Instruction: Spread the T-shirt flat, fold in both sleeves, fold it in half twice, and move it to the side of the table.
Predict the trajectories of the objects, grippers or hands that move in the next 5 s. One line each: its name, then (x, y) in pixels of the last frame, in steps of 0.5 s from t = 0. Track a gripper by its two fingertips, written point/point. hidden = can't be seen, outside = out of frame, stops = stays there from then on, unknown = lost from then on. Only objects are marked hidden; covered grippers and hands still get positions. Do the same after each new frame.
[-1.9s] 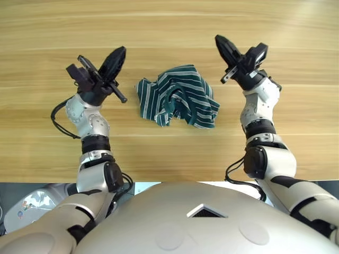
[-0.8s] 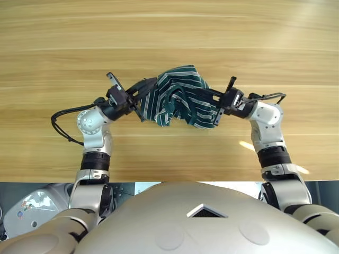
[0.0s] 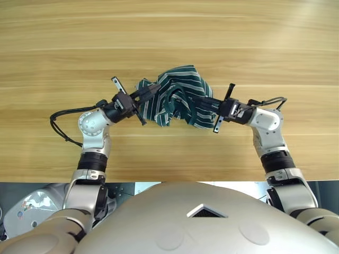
green striped T-shirt: (179, 97) (179, 97) (179, 97) (179, 97) (178, 96) (178, 95) (177, 93) (177, 93) (174, 92) (171, 91) (170, 92)
left gripper: (159, 85)/(160, 87) (158, 84)/(159, 86) (159, 86)/(160, 88) (150, 95)/(150, 98) (140, 103)/(140, 105) (130, 100)/(130, 103) (129, 98)/(128, 101) (141, 97)/(141, 99) (145, 92)/(144, 94) (122, 91)/(122, 93) (119, 93)/(119, 95)
right gripper: (194, 98)/(193, 101) (193, 100)/(193, 103) (195, 103)/(194, 106) (198, 103)/(197, 106) (199, 104)/(198, 107) (195, 107)/(194, 110) (191, 110)/(191, 113) (190, 111)/(189, 114) (189, 112)/(188, 114) (219, 99)/(219, 101) (224, 100)/(221, 105)

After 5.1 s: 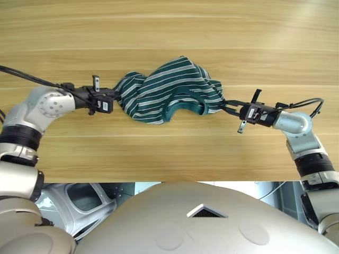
green striped T-shirt: (169, 92) (169, 92) (169, 92) (169, 92) (169, 92) (170, 91) (169, 91) (169, 91) (174, 86) (202, 63) (199, 129)
left gripper: (120, 93)/(120, 96) (120, 82)/(121, 102) (137, 91)/(134, 115) (154, 100)/(147, 127) (155, 95)/(149, 122) (156, 88)/(150, 115) (153, 101)/(149, 115) (149, 112)/(148, 115) (141, 91)/(141, 93) outside (102, 114)/(101, 117)
right gripper: (223, 101)/(220, 106) (223, 99)/(216, 118) (218, 98)/(210, 121) (213, 97)/(204, 124) (216, 92)/(208, 117) (221, 97)/(217, 109) (215, 105)/(214, 108) (215, 105)/(214, 108) (220, 101)/(219, 103) outside (309, 120)/(311, 125)

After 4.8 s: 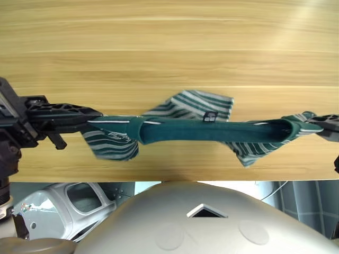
green striped T-shirt: (199, 129) hidden hidden (182, 94) (184, 99) (186, 105) (186, 105) (182, 105) (173, 106) stops
left gripper: (102, 114)/(101, 117) outside outside (141, 128)/(140, 132) (134, 126)/(134, 136) (131, 111)/(131, 135) (132, 106)/(132, 117) (125, 109)/(124, 111) (116, 122)/(115, 125) (120, 128)/(119, 131) (117, 120)/(117, 123)
right gripper: (309, 120)/(311, 125) outside outside (224, 130)/(224, 134) (231, 135)/(231, 142) (243, 130)/(241, 142) (230, 95)/(229, 101) (222, 73)/(221, 75) (222, 71)/(221, 73) (230, 89)/(230, 91) (242, 118)/(242, 120)

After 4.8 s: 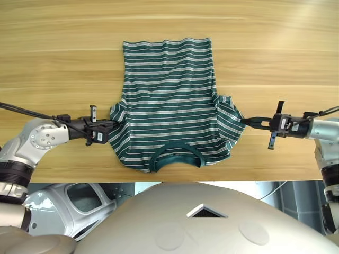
green striped T-shirt: (172, 108) (174, 105) (177, 102) (179, 104) (180, 104) (180, 104) (180, 104) (180, 104) (181, 103) stops
left gripper: (119, 123)/(119, 125) (113, 115)/(113, 117) (109, 107)/(110, 110) (111, 100)/(113, 106) (98, 110)/(102, 128) (108, 107)/(109, 129) (114, 114)/(112, 129) (114, 120)/(113, 126) (117, 119)/(116, 123) (115, 101)/(114, 105) (132, 97)/(131, 101)
right gripper: (240, 120)/(240, 122) (244, 116)/(244, 118) (247, 113)/(247, 115) (249, 113)/(249, 115) (253, 113)/(253, 115) (255, 113)/(255, 115) (255, 113)/(255, 115) (255, 113)/(255, 115) (255, 113)/(255, 114) (252, 112)/(252, 114) (246, 112)/(246, 114)

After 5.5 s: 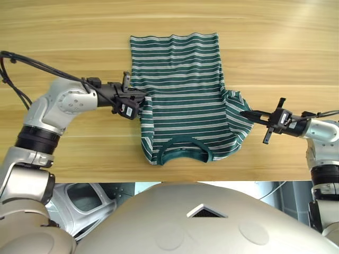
left gripper: (147, 94)/(146, 97) (157, 107)/(156, 110) (166, 103)/(164, 106) (178, 98)/(173, 113) (139, 106)/(143, 139) (161, 114)/(161, 147) (167, 118)/(166, 149) (168, 123)/(167, 153) (156, 117)/(157, 148) stops
right gripper: (240, 112)/(240, 114) (236, 113)/(236, 115) (233, 113)/(233, 115) (231, 114)/(231, 116) (229, 114)/(229, 116) (232, 113)/(232, 115) (231, 112)/(230, 115) (240, 105)/(238, 109) (265, 97)/(258, 109) (256, 104)/(245, 130) (248, 114)/(247, 124)

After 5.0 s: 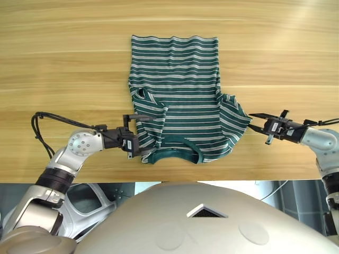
green striped T-shirt: (181, 101) (180, 101) (179, 99) (178, 99) (177, 98) (176, 97) (173, 97) (171, 97) (171, 97) (171, 94) (170, 87)
left gripper: (156, 117)/(157, 148) (156, 117)/(157, 148) (157, 117)/(158, 148) (159, 116)/(159, 148) (160, 116)/(161, 147) (160, 114)/(161, 145) (156, 108)/(159, 140) (151, 102)/(157, 134) stops
right gripper: (248, 114)/(247, 124) (245, 119)/(245, 121) (233, 108)/(232, 111) (221, 109)/(221, 112) (209, 110)/(209, 114) (203, 108)/(202, 115) (215, 97)/(209, 117) (228, 86)/(217, 119) (209, 107)/(202, 138) (195, 120)/(191, 150) (199, 109)/(195, 140)

